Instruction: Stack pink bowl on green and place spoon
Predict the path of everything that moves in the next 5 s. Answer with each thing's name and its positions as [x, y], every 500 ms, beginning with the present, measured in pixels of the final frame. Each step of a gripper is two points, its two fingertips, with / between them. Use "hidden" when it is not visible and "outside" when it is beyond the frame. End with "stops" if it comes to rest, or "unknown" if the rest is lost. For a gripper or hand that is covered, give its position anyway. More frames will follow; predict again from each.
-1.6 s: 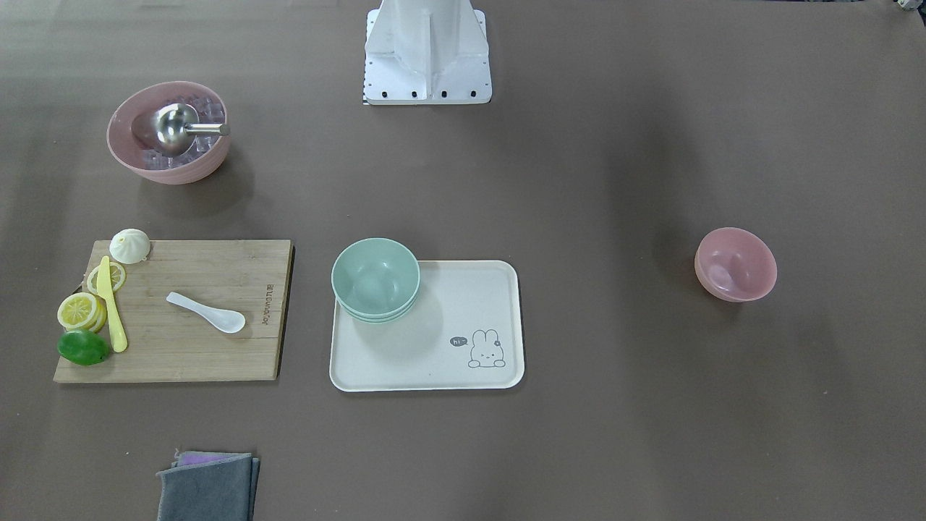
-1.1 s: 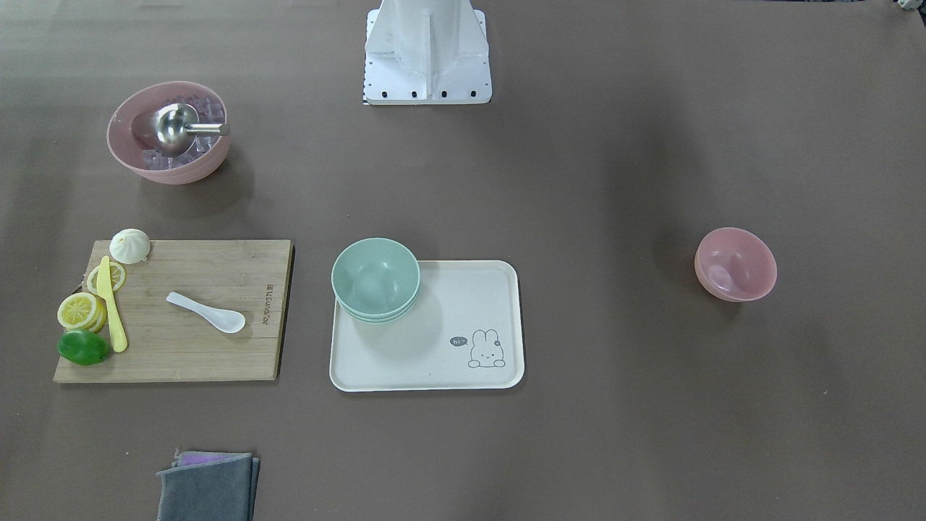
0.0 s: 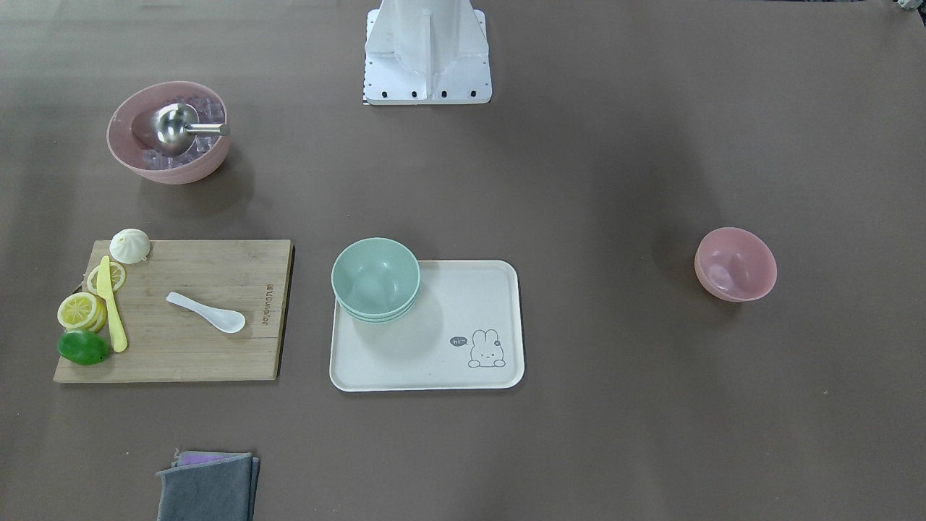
small pink bowl: [735, 265] [735, 265] [735, 265] [735, 265] [735, 265] [732, 264] [724, 262] [696, 259] [599, 255] [502, 250] [450, 257]
robot's left gripper: outside outside/[906, 211] [878, 246]/[826, 233] [833, 260]/[784, 250] [817, 272]/[775, 264] [796, 272]/[763, 265] [770, 269]/[754, 266] [744, 262]/[743, 262] [686, 255]/[684, 255] [557, 239]/[555, 240] [454, 253]/[452, 253]
robot's right gripper: outside outside outside [2, 225]/outside [5, 226]/outside [5, 226]/outside [5, 225]/outside [6, 225]/outside [5, 226]/outside [8, 232]/outside [9, 235]/outside

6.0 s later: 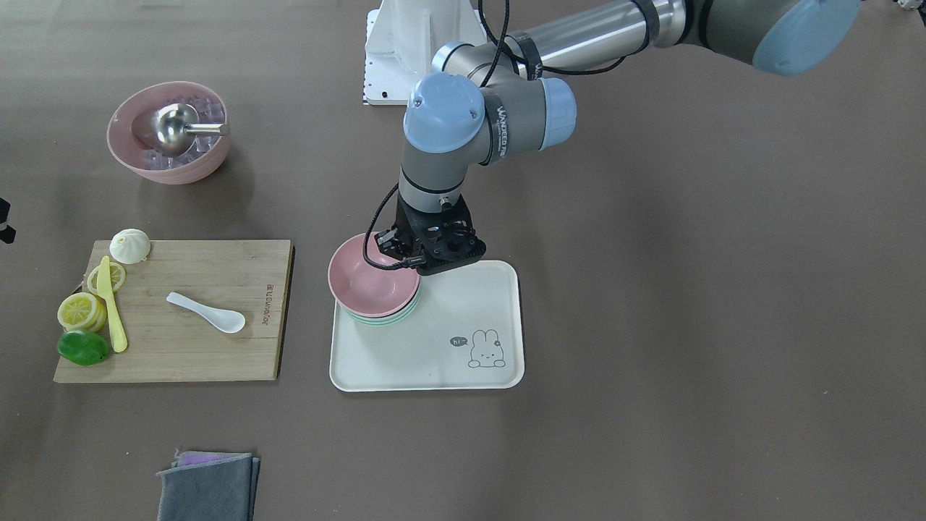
white spoon: [211, 314] [211, 314] [211, 314] [211, 314] [211, 314] [211, 314] [211, 314] [211, 314] [214, 313] [232, 309] [250, 304]
robot's left gripper: [414, 261]/[412, 261] [412, 258]/[410, 259] [431, 260]/[396, 265] [551, 252]/[497, 250] [772, 247]/[718, 232] outside/[872, 202] outside/[885, 195] stops
robot's right gripper: [10, 236]/outside [11, 235]/outside [13, 238]/outside [42, 250]/outside [138, 260]/[73, 287] [194, 264]/[139, 297] [213, 276]/[169, 314] [208, 285]/[173, 321] [196, 299]/[178, 317] [188, 306]/[184, 309] [218, 281]/[214, 283]

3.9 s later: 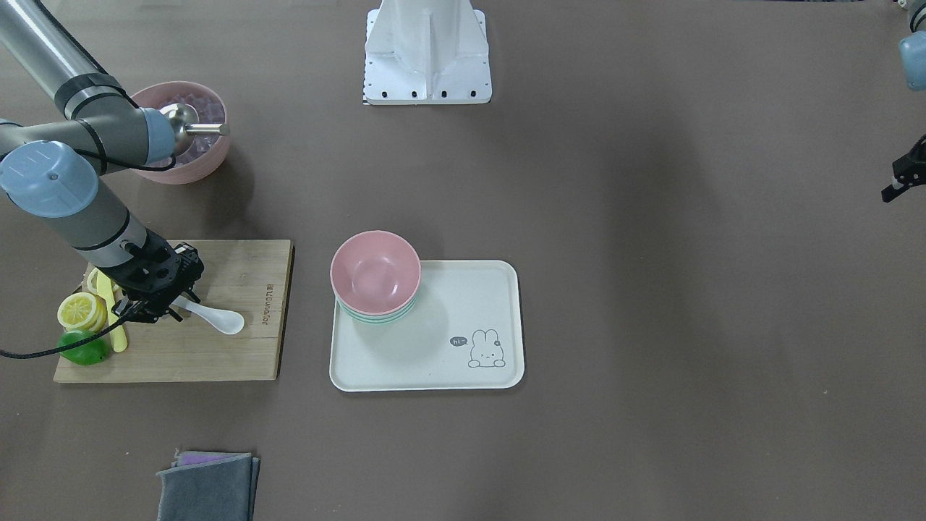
white spoon: [211, 314] [229, 309] [248, 304] [275, 296] [325, 278] [375, 260] stops
robot's left gripper: outside/[885, 195] outside/[885, 195] outside/[884, 193] outside/[884, 192] outside/[883, 193] outside/[883, 194] outside/[884, 194] outside/[916, 182] outside outside outside
robot's right gripper: [198, 296]/[175, 319] [188, 307]/[184, 310] [209, 286]/[205, 289] [309, 251]/[305, 252] [364, 227]/[360, 228] [370, 227]/[364, 228] [385, 226]/[339, 236] [350, 251]/[288, 261] [243, 282]/[173, 293] [59, 289]/outside outside

